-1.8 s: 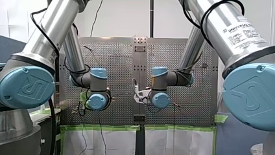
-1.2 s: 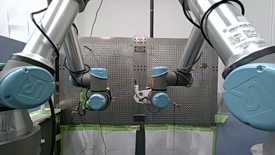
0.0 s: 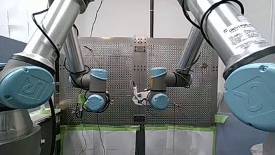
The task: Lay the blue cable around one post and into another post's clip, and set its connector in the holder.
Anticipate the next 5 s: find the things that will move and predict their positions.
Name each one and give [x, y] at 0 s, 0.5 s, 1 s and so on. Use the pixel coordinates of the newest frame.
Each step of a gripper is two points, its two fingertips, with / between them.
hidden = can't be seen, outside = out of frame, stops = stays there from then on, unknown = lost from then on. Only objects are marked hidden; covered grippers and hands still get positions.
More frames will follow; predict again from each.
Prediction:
blue cable: [115, 109] [115, 109] [115, 109] [115, 106] [117, 98] [118, 89] [116, 80] [113, 74] [109, 70] [106, 69] [103, 69]
left gripper: [111, 100]/[110, 102] [111, 100]/[110, 102] [111, 100]/[110, 102] [111, 97]/[111, 98] [111, 88]/[111, 90] [112, 75]/[111, 76] [109, 59]/[109, 61] [104, 46]/[104, 48] [99, 37]/[98, 38] [93, 37]/[93, 39] [89, 38]/[88, 40]
right gripper: [148, 97]/[148, 99] [148, 97]/[148, 99] [148, 97]/[148, 99] [148, 91]/[148, 93] [146, 76]/[146, 78] [145, 61]/[145, 63] [143, 54]/[143, 55] [141, 53]/[141, 54] [137, 52]/[137, 53] [133, 47]/[133, 48] [131, 45]/[131, 47]

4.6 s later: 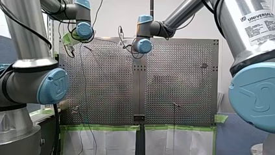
blue cable: [105, 69] [103, 69] [100, 69] [98, 70] [98, 71] [97, 73] [98, 74] [100, 76] [101, 77] [103, 79] [106, 80]
left gripper: [92, 37]/[92, 39] [88, 39]/[88, 40] [84, 40]/[84, 42] [82, 42]/[81, 44] [81, 45]/[81, 47] [80, 49]/[79, 51] [80, 53]/[80, 54] [81, 53]/[81, 55] [82, 54]/[81, 56] stops
right gripper: [132, 46]/[132, 48] [131, 45]/[131, 47] [129, 44]/[129, 46] [128, 43]/[128, 45] [128, 42]/[128, 44] [127, 44]/[127, 45] [128, 48]/[128, 50] [132, 56]/[132, 58] [136, 64]/[136, 66] [140, 72]/[140, 74] [147, 80]/[147, 82]

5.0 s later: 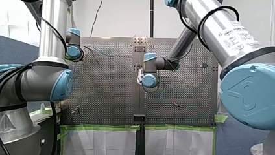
blue cable: [106, 80] [110, 82] [114, 83] [117, 85] [120, 87] [122, 90] [122, 90] stops
right gripper: [147, 80]/[147, 82] [158, 87]/[158, 89] [168, 95]/[168, 96] [179, 100]/[179, 102] [189, 103]/[189, 105] [196, 104]/[196, 106] [197, 105]/[197, 107] [198, 106]/[198, 108] [199, 107]/[199, 108] stops

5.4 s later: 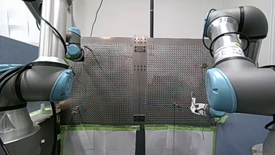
left gripper: [83, 59]/[82, 60] [82, 59]/[81, 60] [77, 56]/[76, 56] [75, 44]/[73, 45] [79, 40]/[78, 41] [80, 41]/[79, 41] [80, 41]/[79, 41] [80, 41]/[78, 42] [79, 39]/[78, 40] [81, 39]/[79, 40] [83, 39]/[82, 39]

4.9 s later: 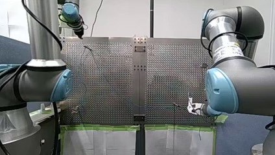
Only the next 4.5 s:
left gripper: [82, 39]/[81, 39] [85, 39]/[84, 39] [85, 39]/[84, 39] [86, 38]/[85, 39] [93, 38]/[92, 39] [104, 45]/[104, 47] [110, 64]/[110, 65] [118, 74]/[118, 75] [127, 82]/[126, 83] [137, 88]/[137, 89]

